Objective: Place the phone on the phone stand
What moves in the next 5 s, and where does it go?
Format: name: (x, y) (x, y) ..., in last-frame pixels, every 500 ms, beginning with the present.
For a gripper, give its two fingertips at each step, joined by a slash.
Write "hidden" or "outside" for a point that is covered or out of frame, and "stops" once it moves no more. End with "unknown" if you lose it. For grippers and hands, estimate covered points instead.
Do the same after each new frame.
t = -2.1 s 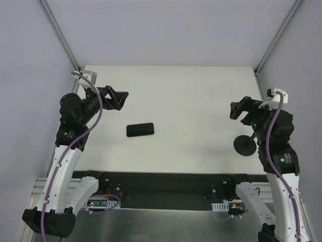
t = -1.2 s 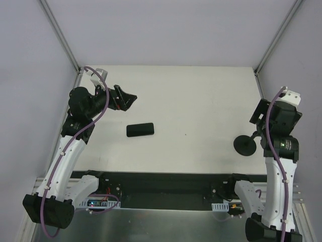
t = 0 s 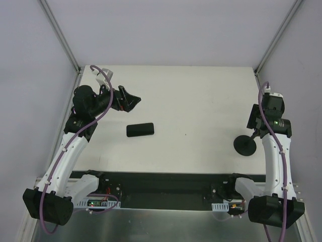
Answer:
black phone: (140, 130) (140, 130) (140, 130) (140, 130) (140, 130) (140, 130) (140, 130) (140, 130) (140, 130) (141, 131) (144, 138)
black phone stand: (250, 141) (247, 138) (220, 129) (197, 130) (192, 129) (186, 128) (186, 120) (187, 111) stops
robot's left gripper: (127, 93)/(140, 97) (128, 93)/(141, 98) (129, 93)/(142, 98) (138, 96)/(149, 99) (143, 106)/(153, 104) (139, 112)/(151, 109) (140, 114)/(152, 111) (139, 114)/(152, 112) (135, 113)/(144, 112) (132, 125)/(144, 122) (138, 139)/(151, 134)
robot's right gripper: (255, 125)/(268, 129) (255, 125)/(262, 126) (228, 118)/(234, 117) (190, 121)/(193, 116) (187, 119)/(190, 113) (191, 121)/(194, 117) (191, 111)/(193, 107) (188, 107)/(198, 93) (169, 110)/(183, 94) (167, 111)/(181, 95) (164, 119)/(175, 102)

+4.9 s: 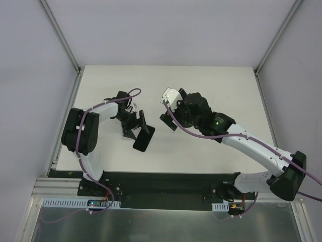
black phone: (144, 138) (145, 139) (145, 139) (145, 139) (146, 139) (145, 140) (140, 138) (142, 123) (144, 119) stops
robot's left gripper: (137, 138)/(149, 132) (135, 137)/(151, 137) (136, 136)/(153, 138) (137, 137)/(153, 139) (140, 138)/(152, 140) (139, 137)/(151, 140) (135, 134)/(147, 136) (135, 121)/(148, 122) (139, 116)/(151, 118) stops
robot's right gripper: (165, 118)/(176, 102) (166, 115)/(178, 100) (175, 110)/(189, 97) (176, 108)/(191, 95) (177, 107)/(193, 95) (182, 102)/(199, 93) (185, 100)/(202, 94) (178, 100)/(193, 95) (157, 103)/(167, 99) (151, 104)/(158, 102) (148, 105)/(151, 104)

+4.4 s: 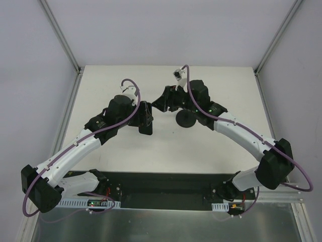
black phone: (145, 118) (145, 118) (145, 118) (150, 119) (154, 119) (157, 124) (158, 127) (156, 121) (158, 99) (158, 100) (155, 105)
robot's left gripper: (140, 116)/(152, 118) (140, 116)/(152, 117) (140, 116)/(152, 117) (143, 117)/(155, 119) (143, 114)/(154, 116) (156, 125)/(158, 127) (161, 123)/(161, 124) (159, 117)/(159, 118) (160, 95)/(160, 96) (159, 96)/(160, 96) (156, 101)/(157, 101)
robot's right gripper: (152, 104)/(159, 102) (148, 105)/(152, 104) (148, 104)/(149, 104) (151, 105)/(151, 105) (159, 102)/(159, 102) (160, 107)/(161, 107) (161, 110)/(161, 110) (164, 113)/(168, 103) (194, 99)/(211, 97) (194, 102)/(206, 102) (193, 102)/(200, 102)

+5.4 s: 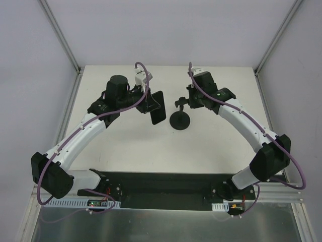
black phone: (157, 108) (162, 114) (162, 113) (158, 110) (156, 107) (157, 106) (161, 108) (166, 114) (170, 118) (166, 114) (162, 109)
black phone stand: (180, 114) (162, 122) (162, 124) (162, 124) (161, 124) (161, 124) (160, 125) (160, 126) (159, 127) (160, 124) (160, 122)
robot's left gripper: (160, 104)/(160, 105) (163, 111)/(164, 112) (163, 111)/(164, 112) (160, 108)/(160, 109) (157, 104)/(157, 105) (158, 103)/(159, 104) (168, 110)/(168, 111) (176, 115)/(176, 116) (173, 116)/(173, 117) (170, 116)/(170, 117) (163, 107)/(164, 108)
robot's right gripper: (191, 103)/(191, 103) (172, 109)/(172, 109) (165, 112)/(172, 108) (167, 109)/(172, 106) (168, 109)/(171, 107) (168, 111)/(170, 109) (168, 110)/(168, 110) (167, 112)/(168, 111) (166, 112)/(167, 112) (166, 112)/(166, 112) (168, 106)/(168, 106)

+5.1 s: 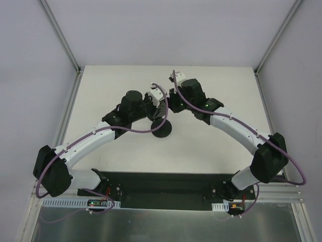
black phone: (161, 107) (159, 101) (143, 99) (127, 99) (116, 111) (137, 119) (149, 114) (171, 97) (178, 93) stops
black phone stand: (162, 121) (163, 116) (137, 97) (94, 91) (69, 110) (65, 122) (66, 120) (66, 117) (69, 115) (71, 113) (74, 104)
robot's left gripper: (160, 105)/(160, 106) (163, 103)/(164, 104) (140, 97)/(141, 97) (128, 95)/(129, 95) (112, 108)/(114, 108) (139, 116)/(140, 117) (146, 113)/(146, 114) (103, 101)/(121, 98) (87, 114)/(104, 111) (89, 117)/(96, 116) (83, 98)/(89, 96)
robot's right gripper: (167, 105)/(168, 104) (173, 105)/(173, 105) (177, 101)/(190, 100) (168, 98)/(182, 95) (144, 108)/(154, 107) (141, 123)/(141, 115) (141, 126)/(141, 126) (164, 103)/(164, 102) (173, 99)/(173, 99) stops

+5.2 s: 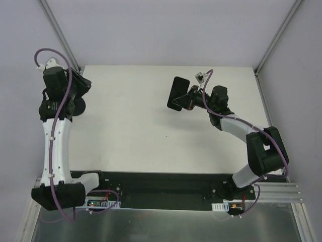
black phone: (178, 94) (181, 94) (183, 94) (185, 93) (185, 93) (188, 93) (192, 93) (193, 99) (183, 108) (181, 111) (179, 113)
black phone stand: (75, 99) (135, 125) (148, 119) (148, 119) (147, 119) (158, 124) (172, 129) stops
robot's left gripper: (84, 86)/(90, 82) (135, 111)/(137, 106) (146, 106)/(151, 91) (120, 122)/(127, 115) (127, 119)/(131, 117) (146, 125)/(147, 124) (156, 141)/(158, 139) (145, 106)/(156, 107) (175, 101)/(176, 106) (181, 103)/(181, 106) (183, 103)/(183, 104)
robot's right gripper: (173, 100)/(173, 100) (175, 101)/(175, 100) (177, 100)/(177, 100) (179, 100)/(179, 100) (179, 99)/(179, 99) (180, 99)/(180, 98) (187, 98)/(187, 98) (190, 105)/(190, 104) (177, 117)/(177, 116) (175, 121)/(174, 121) (174, 122)/(174, 121)

